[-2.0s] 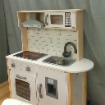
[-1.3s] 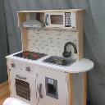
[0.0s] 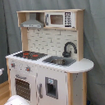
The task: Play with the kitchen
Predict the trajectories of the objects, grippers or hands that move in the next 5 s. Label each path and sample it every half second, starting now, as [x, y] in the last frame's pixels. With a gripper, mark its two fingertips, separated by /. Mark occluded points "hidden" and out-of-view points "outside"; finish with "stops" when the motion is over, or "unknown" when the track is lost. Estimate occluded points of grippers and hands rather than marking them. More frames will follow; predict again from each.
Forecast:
gripper: outside/[3, 68] outside/[6, 63] [5, 59]/[11, 61] [7, 61]/[13, 63] [10, 63]/[16, 65] [10, 64]/[16, 65] [13, 64]/[13, 64] stops

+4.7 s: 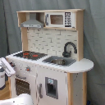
gripper: [13, 64]/[13, 64] [13, 64]/[13, 64] [13, 64]/[13, 64] [13, 64]/[13, 64] [13, 64]/[14, 64] [9, 60]/[12, 69] [3, 62]/[5, 70] [1, 59]/[4, 67] outside/[3, 65] outside/[1, 62] outside

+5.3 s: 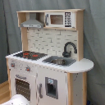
gripper: outside outside outside outside outside outside outside outside/[6, 29] [7, 26]/[14, 27] [13, 25]/[20, 25] [18, 23]/[26, 23]

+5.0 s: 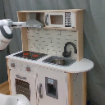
gripper: [18, 23]/[26, 23] [24, 21]/[31, 21] [31, 20]/[39, 21] [37, 22]/[45, 23] [42, 23]/[50, 23] [43, 23]/[51, 23] [44, 24]/[51, 24] [48, 23]/[48, 23] [47, 23]/[47, 23] [46, 24]/[46, 24] [45, 24]/[45, 24]

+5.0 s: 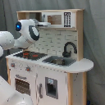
gripper: [45, 24]/[45, 24] [44, 24]/[44, 24] [43, 24]/[43, 24] [37, 23]/[46, 23] [26, 18]/[35, 17] [20, 15]/[29, 15] [16, 14]/[25, 14] [14, 13]/[23, 14] [13, 13]/[22, 14] [12, 12]/[21, 14] [12, 11]/[21, 14]

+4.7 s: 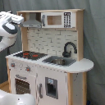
gripper: [12, 11]/[21, 14] [12, 11]/[21, 14] [12, 10]/[20, 14] [11, 9]/[19, 14] [9, 9]/[17, 15] [8, 9]/[16, 15] [8, 9]/[15, 16] [8, 10]/[15, 18] [11, 10]/[16, 19] [14, 10]/[19, 19] [18, 11]/[22, 20]

